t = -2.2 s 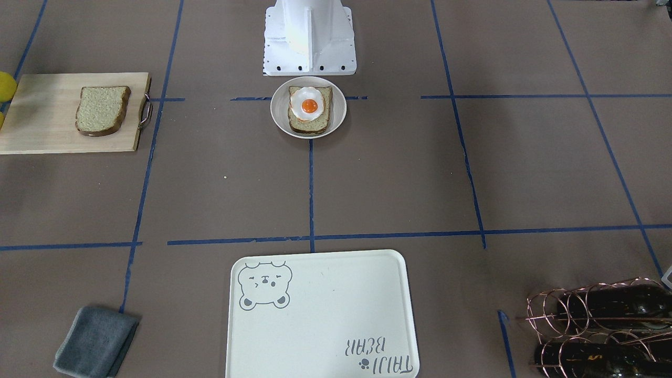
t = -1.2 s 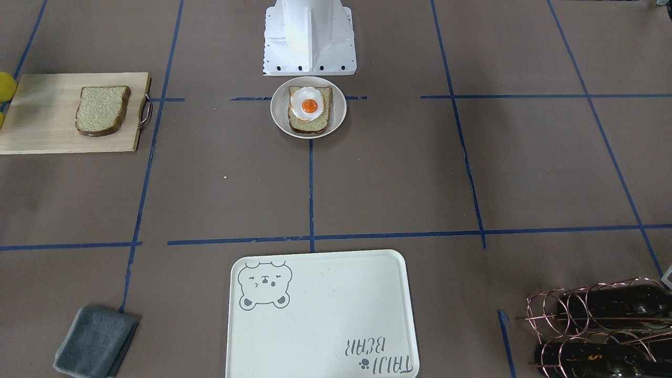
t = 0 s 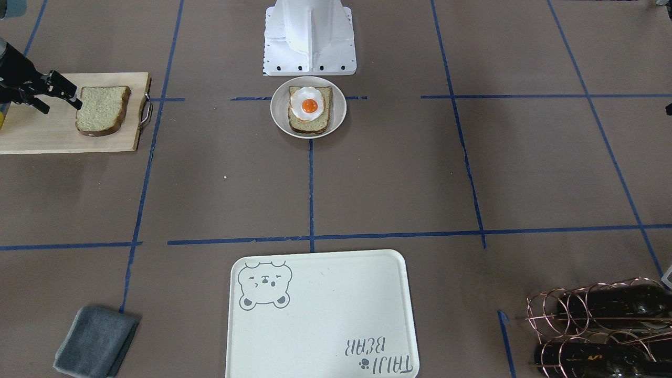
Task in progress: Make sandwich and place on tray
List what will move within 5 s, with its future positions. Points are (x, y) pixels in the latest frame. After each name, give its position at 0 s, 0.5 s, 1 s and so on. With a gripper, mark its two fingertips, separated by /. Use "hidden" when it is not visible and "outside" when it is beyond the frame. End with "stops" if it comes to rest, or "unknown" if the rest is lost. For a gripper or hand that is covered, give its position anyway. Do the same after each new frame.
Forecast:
plain bread slice: (103, 110) (103, 110) (103, 110) (102, 110) (107, 108) (136, 104) (233, 101) (298, 99) (305, 97) (312, 96) (311, 97)
robot's right gripper: (79, 107)/(49, 111) (86, 109)/(56, 113) (92, 109)/(65, 113) (89, 111)/(74, 113) (88, 110)/(85, 110) (115, 103)/(112, 103) (215, 104)/(214, 105) (287, 97)/(285, 98) (292, 94)/(290, 94) (292, 96)/(291, 96) (294, 97)/(287, 99)

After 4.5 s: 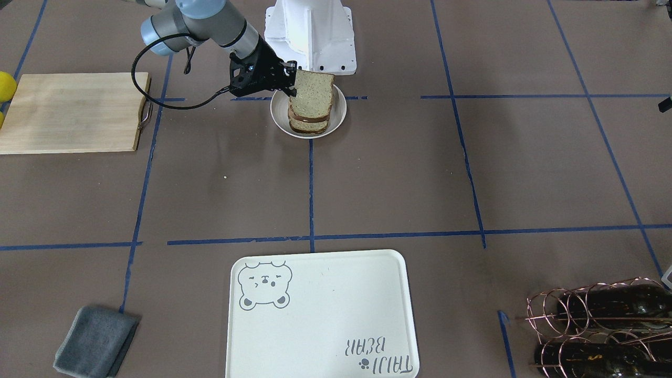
robot's left gripper: outside/(659, 108) outside/(654, 108) (644, 131)/(613, 110) (516, 125)/(489, 107) (428, 114)/(402, 101) (380, 116)/(359, 111) (364, 117)/(347, 114) (354, 114)/(340, 112) (351, 114)/(341, 112) (347, 110)/(340, 108) (343, 107)/(338, 106)
robot's right gripper: (292, 95)/(291, 96) (293, 97)/(287, 99) (288, 88)/(259, 95) (235, 98)/(206, 102) (208, 107)/(179, 109) (206, 109)/(178, 111) stops

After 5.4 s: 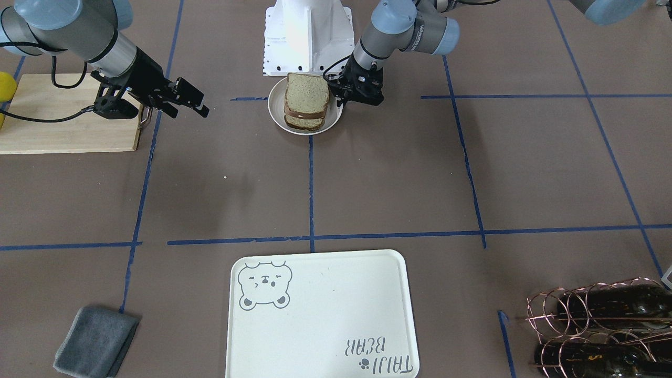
plain bread slice: (307, 96) (294, 113) (282, 130) (285, 175) (314, 264) (325, 300) (328, 308) (330, 317) stops
round white plate: (306, 104) (294, 122) (283, 139) (288, 184) (317, 271) (328, 305) (331, 312) (334, 318) stops
bread slice with egg topping: (306, 106) (295, 123) (284, 140) (289, 184) (318, 271) (330, 304) (332, 310) (333, 316) stops
robot's left gripper: (341, 107)/(338, 106) (332, 101)/(331, 101) (319, 109)/(317, 110) (305, 154)/(304, 155) (334, 238)/(333, 239) (355, 275)/(354, 276) (355, 277)/(353, 279) (367, 257)/(359, 264) (423, 187)/(413, 188) (544, 157)/(533, 153) outside/(660, 146)
robot's right gripper: (206, 114)/(178, 115) (202, 113)/(174, 114) (171, 107)/(143, 106) (137, 108)/(110, 103) (135, 106)/(108, 100) (139, 103)/(112, 99) (141, 103)/(114, 99) (134, 105)/(107, 101) (74, 111)/(43, 111) outside outside

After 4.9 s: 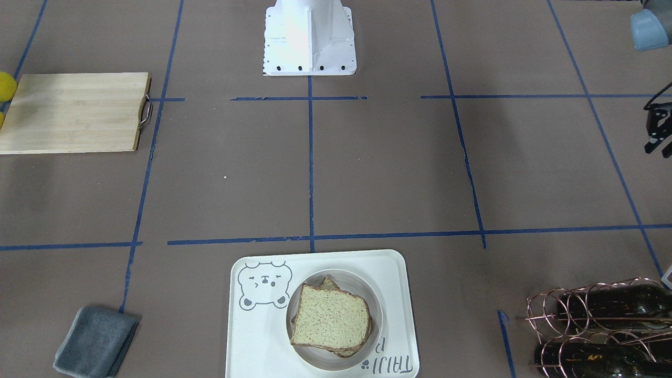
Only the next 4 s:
robot's left gripper: (660, 153)/(645, 149) outside outside outside/(669, 112) outside/(668, 111) outside/(669, 109) outside outside outside

